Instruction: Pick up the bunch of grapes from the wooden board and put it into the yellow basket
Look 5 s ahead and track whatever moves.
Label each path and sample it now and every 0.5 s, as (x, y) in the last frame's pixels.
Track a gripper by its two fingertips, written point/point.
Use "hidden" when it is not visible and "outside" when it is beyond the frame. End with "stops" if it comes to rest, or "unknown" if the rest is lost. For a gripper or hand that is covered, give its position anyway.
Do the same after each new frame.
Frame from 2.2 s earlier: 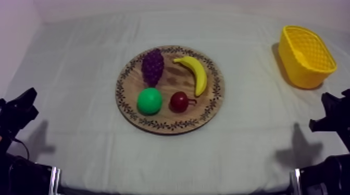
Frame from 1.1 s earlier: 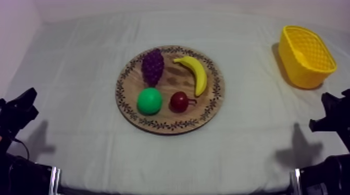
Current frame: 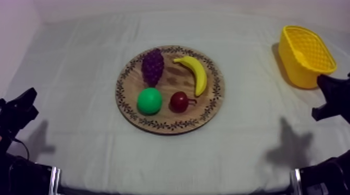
purple bunch of grapes: (153, 68) (153, 68) (153, 68) (153, 68) (153, 68) (153, 68) (153, 68) (153, 68) (153, 67) (154, 67) (179, 37)
robot's right gripper: (323, 82)/(323, 82) (305, 39)/(305, 39) (251, 10)/(251, 10) outside (155, 1)/(156, 1) (148, 29)/(158, 26) (134, 40)/(170, 28) (136, 50)/(172, 40) (138, 66)/(169, 56) (143, 70)/(164, 63) (153, 49)/(175, 42)

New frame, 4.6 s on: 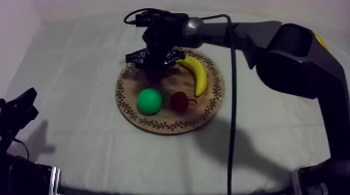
purple bunch of grapes: (154, 67) (185, 30) (211, 1) hidden (325, 21) (319, 32) (313, 47) (306, 62) stops
robot's right gripper: (143, 70)/(165, 62) (158, 39)/(181, 33) outside outside (316, 9)/(335, 9) (305, 39)/(324, 39) (301, 36)/(325, 37) (315, 19)/(340, 20) (326, 33)/(348, 33) (327, 77)/(335, 76) (326, 95)/(328, 95)

